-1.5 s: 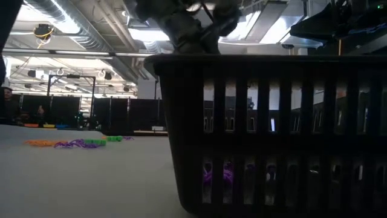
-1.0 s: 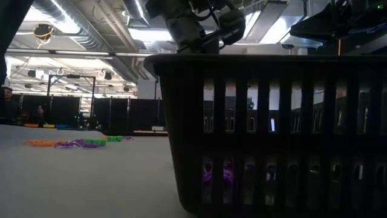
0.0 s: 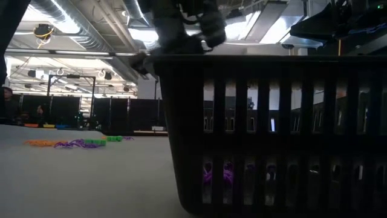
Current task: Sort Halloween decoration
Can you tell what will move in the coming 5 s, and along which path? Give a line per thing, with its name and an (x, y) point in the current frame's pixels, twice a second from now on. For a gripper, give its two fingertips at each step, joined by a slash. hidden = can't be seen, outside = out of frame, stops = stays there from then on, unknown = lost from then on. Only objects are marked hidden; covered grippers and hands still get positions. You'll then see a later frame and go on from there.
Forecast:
robot's left gripper: (180, 90)/(192, 84) (118, 73)/(128, 71) (106, 52)/(115, 49) (114, 66)/(123, 60) (118, 66)/(126, 59) stops
robot's right gripper: (290, 27)/(289, 30) (290, 27)/(289, 30) (290, 25)/(289, 29) (291, 13)/(289, 17) (289, 11)/(288, 16) (335, 66)/(334, 69) (371, 116)/(369, 115) (376, 137)/(368, 133) (370, 153)/(366, 150) (328, 115)/(327, 115) (324, 107)/(324, 108)

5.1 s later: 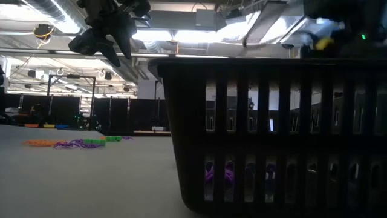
robot's right gripper: (332, 118)/(332, 119) (356, 153)/(354, 152) (365, 149)/(362, 148) (362, 149)/(359, 148) (361, 149)/(361, 149) (289, 106)/(289, 106) (225, 97)/(227, 98) (216, 88)/(220, 93) (296, 114)/(298, 114) (341, 144)/(343, 140) (340, 147)/(340, 146)

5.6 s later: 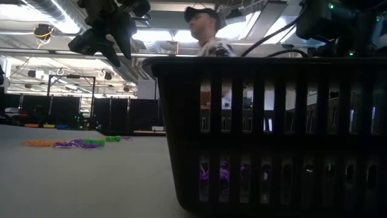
black slotted plastic basket: (291, 137) (286, 137) (284, 137) (284, 137) (284, 137) (284, 137) (284, 137) (284, 137) (282, 137) (277, 137) (273, 137)
purple toy spider: (216, 175) (213, 175) (212, 174) (212, 174) (212, 174) (212, 174) (212, 174) (212, 174) (209, 175) (205, 175) (200, 176)
purple toy spider: hidden hidden hidden (288, 24) (288, 69) (287, 144) (286, 175) (286, 175) (283, 175) (278, 175) (273, 176)
robot's right gripper: (324, 129)/(324, 129) (341, 149)/(343, 147) (336, 147)/(336, 147) (269, 82)/(269, 82) outside outside (253, 25)/(247, 38) (264, 81)/(261, 85) (303, 107)/(304, 108) (314, 146)/(318, 146) (310, 143)/(314, 143)

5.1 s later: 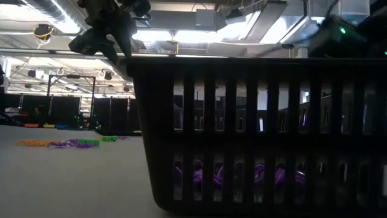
black slotted plastic basket: (272, 137) (272, 137) (272, 137) (272, 137) (272, 137) (272, 137) (272, 137) (272, 137) (271, 137) (267, 137) (264, 136)
robot's right gripper: (305, 136)/(308, 136) (311, 139)/(314, 138) (308, 147)/(311, 146) (296, 133)/(296, 133) (243, 74)/(243, 74) (229, 53)/(228, 57) (274, 84)/(276, 88) (331, 126)/(334, 125) (346, 146)/(353, 143) (331, 137)/(331, 137) (255, 82)/(255, 83)

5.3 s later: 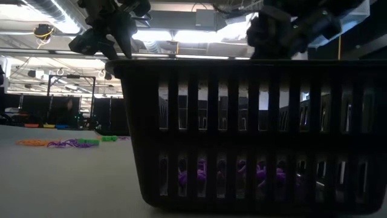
purple toy spider: hidden hidden hidden hidden hidden hidden (287, 16) (263, 13) (226, 167) stops
robot's right gripper: (236, 75)/(236, 76) (222, 56)/(222, 63) (287, 85)/(288, 86) (338, 117)/(341, 117) (361, 149)/(367, 148) (354, 142)/(355, 141) (270, 24)/(269, 27) outside/(251, 7) (260, 60)/(251, 71) (283, 105)/(288, 105) (300, 137)/(307, 136)

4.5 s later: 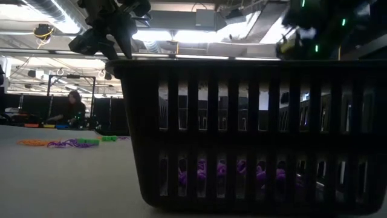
purple toy spider: hidden hidden hidden hidden hidden hidden hidden hidden hidden (249, 4) (239, 7)
robot's right gripper: (281, 102)/(285, 102) (300, 136)/(307, 136) (305, 144)/(310, 143) (300, 137)/(301, 137) (311, 140)/(314, 140) (316, 142)/(322, 141) (320, 146)/(324, 145) (314, 141)/(314, 141) (255, 76)/(255, 76) outside outside

